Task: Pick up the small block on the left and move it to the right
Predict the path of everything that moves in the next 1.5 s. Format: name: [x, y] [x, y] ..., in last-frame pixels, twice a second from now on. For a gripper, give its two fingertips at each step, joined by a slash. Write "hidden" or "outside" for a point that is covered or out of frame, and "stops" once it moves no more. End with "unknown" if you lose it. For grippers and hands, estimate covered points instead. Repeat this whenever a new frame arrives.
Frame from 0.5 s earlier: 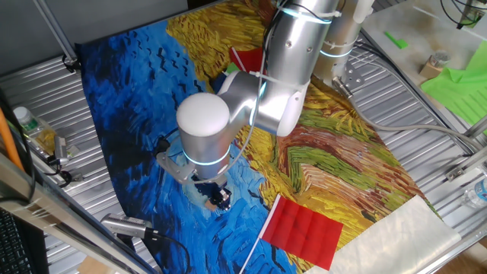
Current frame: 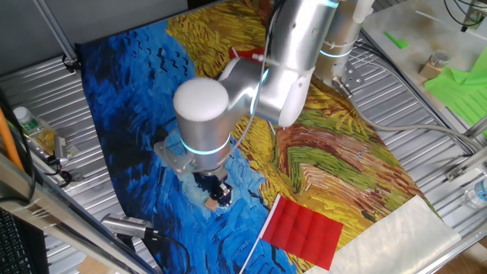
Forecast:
gripper: [222, 203]/[208, 190] [225, 195]/[214, 185] [220, 190]/[220, 189] [220, 189]/[220, 189]

